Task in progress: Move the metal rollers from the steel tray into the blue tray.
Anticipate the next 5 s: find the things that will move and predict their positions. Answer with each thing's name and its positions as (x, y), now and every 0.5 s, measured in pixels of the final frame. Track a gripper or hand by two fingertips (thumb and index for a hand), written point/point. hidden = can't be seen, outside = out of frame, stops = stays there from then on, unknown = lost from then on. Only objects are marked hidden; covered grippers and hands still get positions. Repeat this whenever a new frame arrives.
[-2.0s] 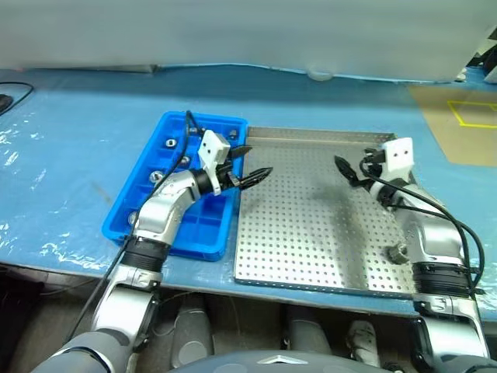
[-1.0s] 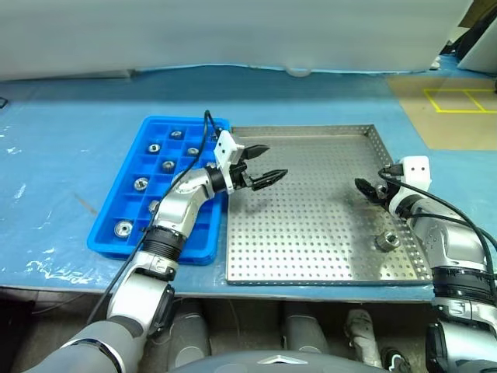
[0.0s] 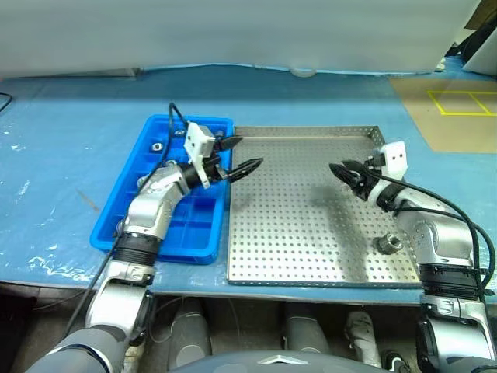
metal roller: (347, 172) (259, 156) (220, 178) (212, 199) (214, 216) (220, 225) (217, 223) (201, 229) (192, 233) hidden hidden
metal roller: (389, 244) hidden (418, 271) (418, 271) (417, 271) (416, 269) (409, 262) (391, 249) hidden (374, 232) (285, 216)
left gripper: (243, 138)/(264, 159) (193, 152)/(215, 174) (154, 171)/(181, 190) (152, 170)/(180, 190) (164, 171)/(190, 192) (176, 167)/(199, 188) (196, 165)/(218, 188) (256, 165)/(271, 190) (283, 172)/(294, 200) (291, 175)/(301, 204) (289, 174)/(299, 203)
right gripper: (329, 163)/(342, 161) (241, 156)/(247, 145) (203, 183)/(207, 169) (187, 206)/(190, 190) (183, 223)/(188, 196) (196, 212)/(202, 186) (240, 191)/(247, 169) (310, 189)/(329, 173) (351, 228)/(374, 215) (365, 237)/(385, 221) (358, 234)/(381, 222)
human hand on the right: outside outside outside outside outside outside outside outside (398, 225)/(373, 204) (388, 242)/(354, 228) (289, 224)/(274, 199)

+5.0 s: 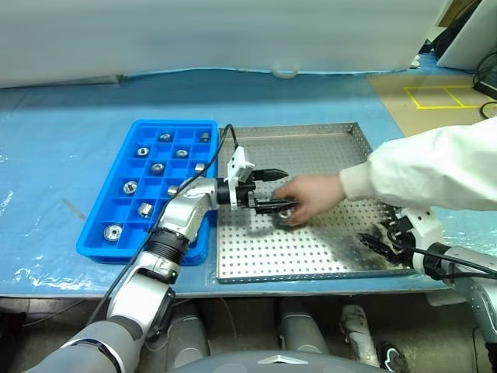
metal roller: hidden (187, 237) (192, 236) (196, 234) (201, 232) (211, 229) (226, 226) (235, 224) (232, 223) (215, 226) (213, 226)
metal roller: (285, 216) (273, 221) (279, 222) (277, 216) (253, 183) (225, 181) (212, 197) (207, 208) (207, 215) (190, 221) (188, 222)
left gripper: (289, 174)/(299, 203) (281, 168)/(291, 197) (262, 168)/(273, 195) (243, 164)/(256, 189) (212, 154)/(229, 177) (183, 157)/(206, 178) (173, 164)/(199, 185) (175, 171)/(202, 191) (196, 180)/(217, 204) (205, 177)/(224, 203) (199, 177)/(217, 202)
right gripper: (358, 234)/(381, 222) (349, 227)/(372, 216) (299, 230)/(316, 213) (265, 223)/(276, 205) (241, 190)/(248, 174) (214, 189)/(220, 173) (203, 207)/(208, 189) (200, 217)/(205, 196) (212, 212)/(213, 186) (226, 220)/(223, 189) (221, 232)/(212, 198)
human hand on the right: (289, 224)/(274, 199) (340, 195)/(315, 186) outside outside outside outside outside outside outside outside outside

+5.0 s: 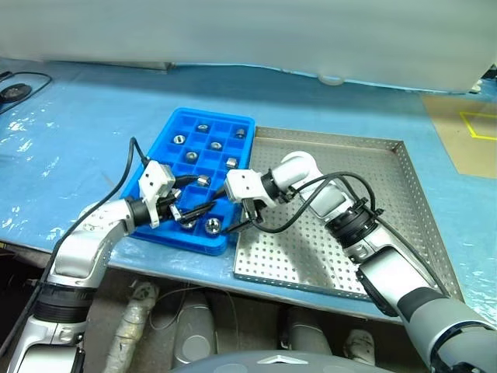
metal roller: (213, 226) (212, 226) (212, 226) (211, 226) (209, 227) (206, 228) (203, 228) hidden hidden (245, 219) (355, 203)
metal roller: (188, 222) (187, 222) (186, 222) (186, 221) (183, 223) (181, 224) (178, 225) hidden (179, 225) stops
left gripper: (199, 177)/(217, 202) (201, 179)/(218, 206) (208, 177)/(224, 204) (217, 176)/(233, 202) (224, 167)/(241, 191) (230, 157)/(249, 180) (234, 148)/(253, 169) (215, 142)/(234, 164) (207, 141)/(227, 163) (209, 141)/(227, 164) (215, 141)/(232, 165)
right gripper: (221, 232)/(212, 198) (226, 221)/(221, 191) (236, 205)/(235, 181) (244, 186)/(248, 167) (261, 177)/(272, 159) (278, 167)/(296, 151) (287, 162)/(311, 147) (274, 160)/(294, 139) (269, 166)/(288, 143) (280, 162)/(301, 140) (283, 167)/(304, 146)
human hand on the right: outside outside outside outside outside outside (193, 246)/(189, 223) (173, 223)/(172, 208) (184, 213)/(186, 196) (249, 233)/(235, 210) (353, 207)/(344, 190)

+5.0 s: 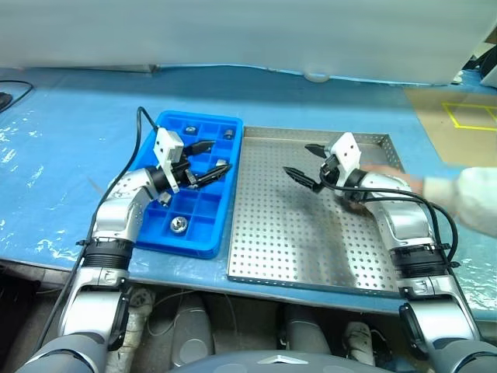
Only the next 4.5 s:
metal roller: (355, 203) (346, 202) (338, 201) (329, 198) (283, 189) (228, 184) (228, 194) (217, 205) (204, 207) (201, 207)
metal roller: (179, 225) (175, 227) (172, 228) (168, 231) (178, 226) (192, 220) (193, 219) (185, 222) (172, 228) (169, 230)
left gripper: (215, 141)/(232, 165) (235, 146)/(250, 171) (255, 150)/(268, 176) (251, 155)/(264, 181) (217, 158)/(234, 183) (177, 164)/(199, 186) (184, 163)/(206, 186) (209, 160)/(228, 184) (242, 156)/(257, 182) (247, 155)/(262, 180)
right gripper: (283, 167)/(304, 146) (297, 179)/(320, 161) (311, 191)/(335, 176) (315, 196)/(332, 190) (271, 192)/(284, 181) (219, 194)/(227, 176) (220, 199)/(226, 177) (244, 200)/(253, 174) (290, 180)/(310, 162) (304, 162)/(331, 148)

